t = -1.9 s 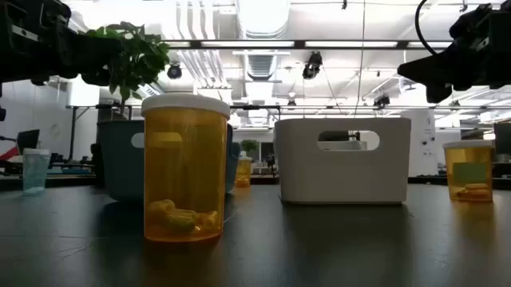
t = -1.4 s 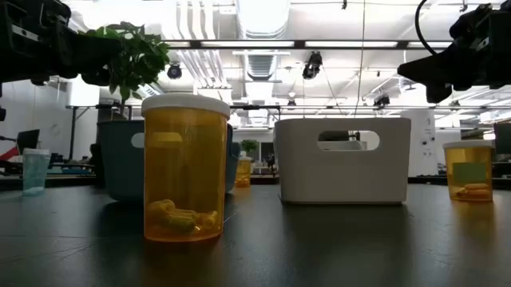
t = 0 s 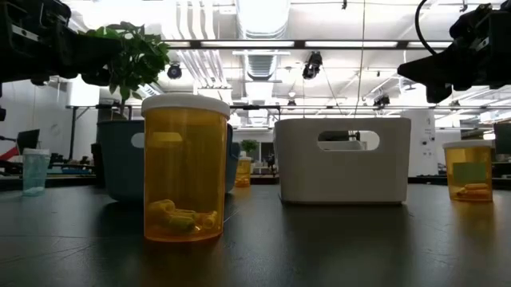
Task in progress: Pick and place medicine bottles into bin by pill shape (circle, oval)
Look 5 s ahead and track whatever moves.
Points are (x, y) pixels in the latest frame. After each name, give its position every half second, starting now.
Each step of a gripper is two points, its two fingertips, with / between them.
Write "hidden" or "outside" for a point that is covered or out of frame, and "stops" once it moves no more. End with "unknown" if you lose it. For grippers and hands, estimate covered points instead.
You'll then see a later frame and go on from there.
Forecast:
left gripper: (122, 45)/(120, 48) (122, 45)/(120, 48) (122, 45)/(120, 48) (122, 45)/(120, 48) (121, 25)/(119, 26) (119, 4)/(119, 5) (150, 4)/(150, 6) (189, 9)/(189, 13) (215, 30)/(217, 35) (222, 76)/(230, 80) (230, 122)/(242, 125)
right gripper: (398, 69)/(398, 73) (398, 69)/(398, 73) (398, 69)/(398, 73) (398, 69)/(398, 73) (398, 63)/(398, 68) (399, 58)/(398, 64) (404, 39)/(403, 45) (411, 18)/(410, 22) (413, 8)/(413, 12) (411, 16)/(410, 20) (408, 23)/(407, 27)

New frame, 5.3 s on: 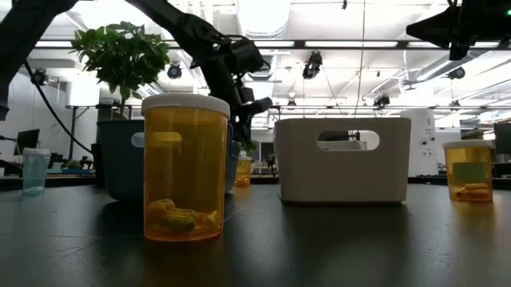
small amber pill bottle: (243, 172) (243, 172) (243, 172) (246, 154) (247, 105) (224, 54) hidden hidden hidden hidden hidden
left gripper: (234, 149)/(250, 151) (236, 154)/(251, 155) (238, 160)/(252, 159) (239, 145)/(255, 144) (236, 96)/(255, 93) (212, 43)/(233, 35) (178, 92)/(199, 87) (164, 140)/(184, 137) (162, 153)/(181, 149) (158, 153)/(186, 149) (178, 119)/(203, 114)

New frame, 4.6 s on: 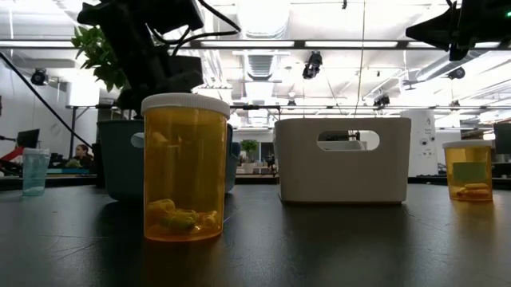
left gripper: (157, 152)/(188, 148) (183, 111)/(207, 106) (215, 68)/(225, 68) (247, 25)/(243, 31) (236, 13)/(233, 18) (224, 19)/(223, 23) stops
right gripper: (406, 30)/(406, 34) (406, 31)/(406, 35) (404, 33)/(404, 38) (403, 35)/(402, 40) (406, 21)/(405, 27) (413, 6)/(412, 8) (421, 0)/(420, 0) outside outside outside outside

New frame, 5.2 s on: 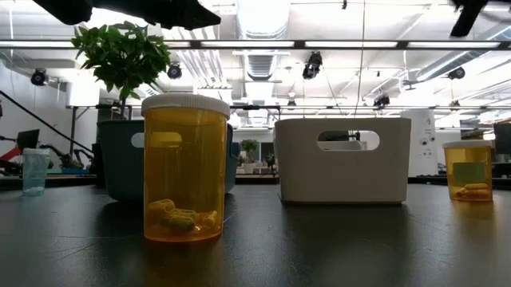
left gripper: (220, 18)/(220, 22) (220, 12)/(217, 16) (219, 6)/(215, 10) (218, 0)/(212, 3) (216, 0)/(211, 1) (216, 0)/(211, 1) (219, 1)/(215, 3) (227, 4)/(226, 8) (233, 14)/(232, 18) (216, 7)/(212, 22) (213, 1)/(210, 14)
right gripper: outside outside outside (409, 96)/(409, 100) (409, 96)/(408, 100) (408, 99)/(408, 103) (404, 84)/(404, 89) (395, 39)/(394, 45) (384, 0)/(382, 3) outside outside

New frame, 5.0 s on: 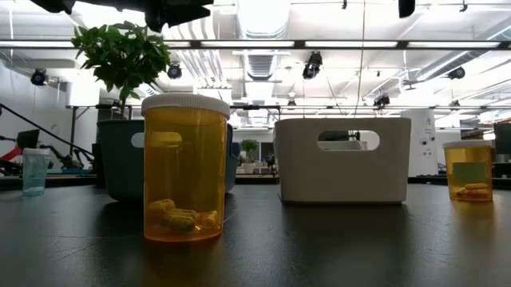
translucent teal pill bottle: hidden hidden hidden hidden hidden hidden hidden hidden (354, 132) (341, 114) (319, 84)
right gripper: outside (353, 80)/(358, 81) (357, 105)/(362, 106) (360, 140)/(365, 140) (353, 158)/(359, 158) (350, 163)/(356, 163) (353, 171)/(358, 170) (356, 179)/(360, 177) (353, 143)/(357, 143) (336, 110)/(339, 112) (310, 78)/(312, 83)

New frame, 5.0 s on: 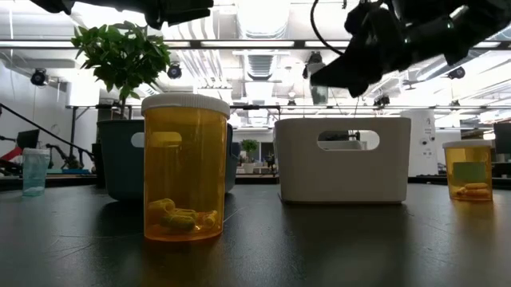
translucent teal pill bottle: (319, 84) (316, 44) (325, 11) (320, 15) (318, 23) (315, 30) (313, 41) (313, 43) (314, 45) (319, 58) (322, 88)
left gripper: (213, 3)/(210, 14) (235, 1)/(233, 16) (291, 5)/(287, 33) (326, 16)/(317, 42) (326, 26)/(318, 47) (327, 36)/(319, 51) (325, 50)/(317, 61) (324, 53)/(317, 63) (323, 53)/(315, 64) (314, 49)/(303, 65) (287, 33)/(283, 49)
right gripper: (310, 78)/(312, 83) (309, 36)/(311, 41) (317, 0)/(319, 7) (313, 2)/(317, 10) (315, 3)/(319, 19) (316, 4)/(322, 27) (318, 12)/(323, 33) (316, 22)/(322, 35) (316, 25)/(323, 35) (321, 38)/(328, 46) (321, 69)/(330, 72)

